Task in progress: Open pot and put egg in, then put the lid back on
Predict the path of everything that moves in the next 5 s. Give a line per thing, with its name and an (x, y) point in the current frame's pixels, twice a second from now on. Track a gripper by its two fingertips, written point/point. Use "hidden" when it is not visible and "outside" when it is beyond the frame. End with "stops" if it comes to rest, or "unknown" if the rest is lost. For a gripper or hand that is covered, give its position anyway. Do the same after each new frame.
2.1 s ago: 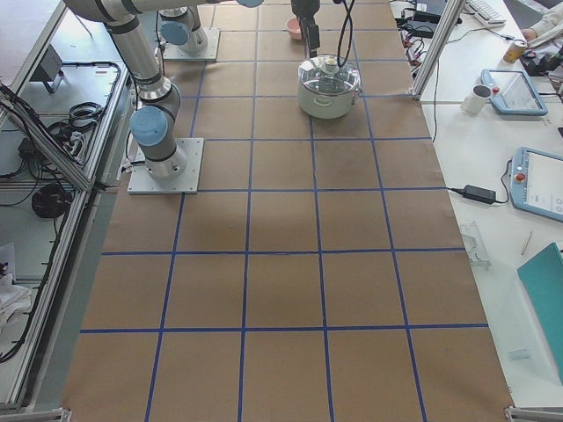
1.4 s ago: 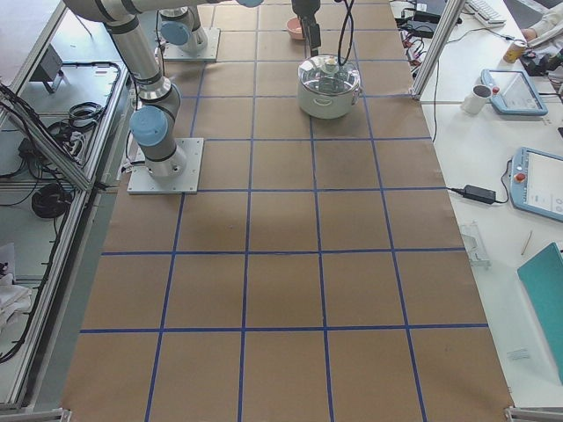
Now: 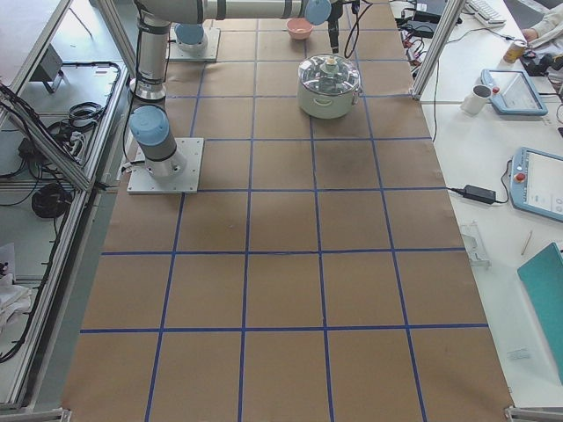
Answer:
glass pot lid: (329, 75) (329, 75) (328, 73) (330, 73) (335, 78) (340, 86) (342, 100) (344, 111) stops
robot's left gripper: (305, 9)/(309, 20) (300, 18)/(303, 29) (300, 19)/(301, 30) (300, 21)/(301, 32) (301, 23)/(301, 33) (301, 25)/(300, 34) (301, 27)/(300, 36) (300, 30)/(300, 38) (300, 33)/(299, 38) (300, 32)/(299, 37) (299, 18)/(299, 23)
robot's right gripper: (336, 41)/(336, 56) (334, 57)/(333, 70) (332, 61)/(331, 72) (332, 60)/(331, 67) (338, 56)/(338, 64) (345, 72)/(346, 81) (348, 91)/(351, 101) (348, 97)/(351, 107) stops

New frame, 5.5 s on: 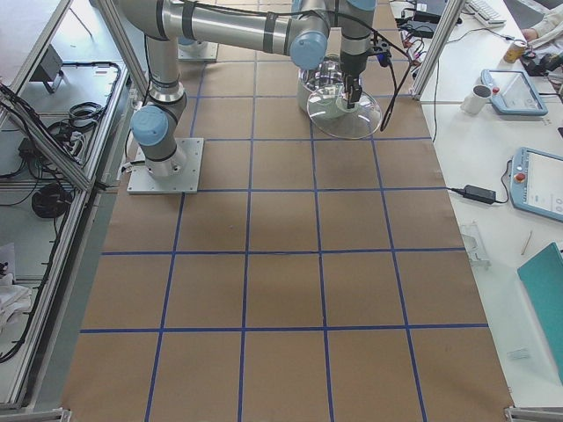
glass pot lid: (344, 112) (344, 112) (344, 112) (344, 112) (344, 111) (344, 108) (343, 105) (342, 99) (340, 87) (337, 75) (333, 68)
brown egg: hidden (336, 60) (336, 66) (336, 75) hidden hidden hidden (326, 86) stops
robot's left gripper: (312, 12)/(312, 18) (329, 36)/(329, 42) (335, 66)/(334, 72) (333, 78)/(332, 84) (328, 84)/(327, 90) (327, 85)/(325, 91) (329, 68)/(327, 79) (325, 36)/(323, 47) (304, 8)/(304, 19) outside/(289, 4) outside
robot's right gripper: (348, 98)/(351, 108) (348, 98)/(351, 108) (348, 98)/(351, 108) (348, 97)/(351, 107) (348, 97)/(351, 107) (348, 97)/(351, 106) (348, 96)/(351, 106) (348, 84)/(351, 94) (345, 64)/(346, 73) (343, 54)/(343, 63) (337, 55)/(335, 63)

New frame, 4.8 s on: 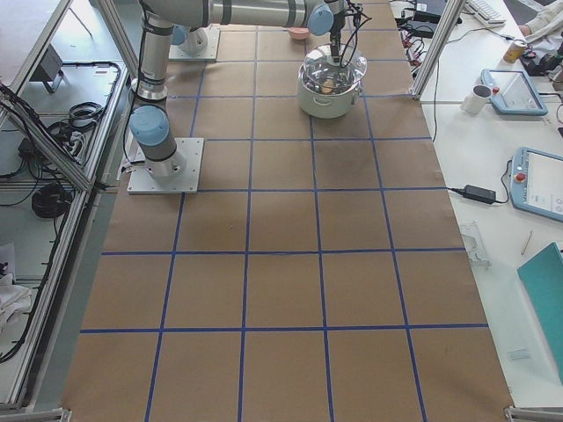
robot's right gripper: (339, 54)/(338, 62) (333, 59)/(332, 67) (331, 61)/(330, 68) (331, 61)/(330, 69) (332, 61)/(330, 69) (332, 62)/(330, 69) (332, 61)/(330, 69) (335, 56)/(334, 70) (337, 59)/(339, 74) (322, 49)/(326, 65) (317, 47)/(322, 63)

